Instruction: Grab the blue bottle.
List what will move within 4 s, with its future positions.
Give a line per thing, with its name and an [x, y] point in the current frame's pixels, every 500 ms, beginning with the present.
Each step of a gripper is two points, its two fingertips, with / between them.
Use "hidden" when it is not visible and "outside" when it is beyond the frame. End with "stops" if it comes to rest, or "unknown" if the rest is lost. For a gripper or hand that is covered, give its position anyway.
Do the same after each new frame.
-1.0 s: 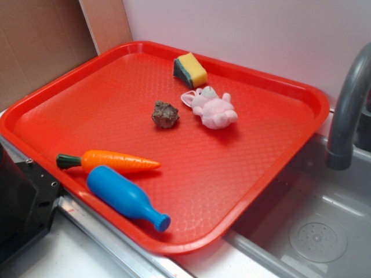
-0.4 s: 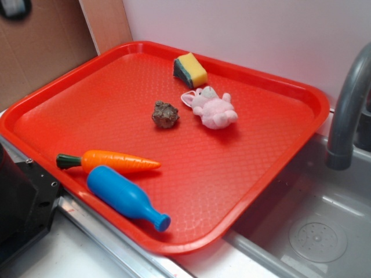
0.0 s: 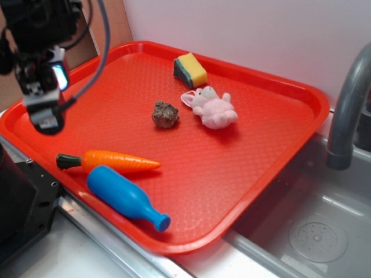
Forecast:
blue plastic bottle: [124, 196] [124, 196] [124, 196] [124, 196] [123, 188] [121, 168] [119, 147] [83, 97] [24, 28]
orange toy carrot: [108, 162] [108, 162] [108, 162] [108, 162] [102, 160] [89, 155] [75, 150] [69, 149] [68, 152]
robot's right gripper: [66, 88]/[61, 118] [79, 95]/[68, 130] [85, 107]/[68, 146] [113, 147]/[84, 188] [147, 164]/[120, 203] [176, 164]/[146, 198] [161, 165]/[140, 193] [58, 86]/[52, 106] [17, 41]/[32, 51]

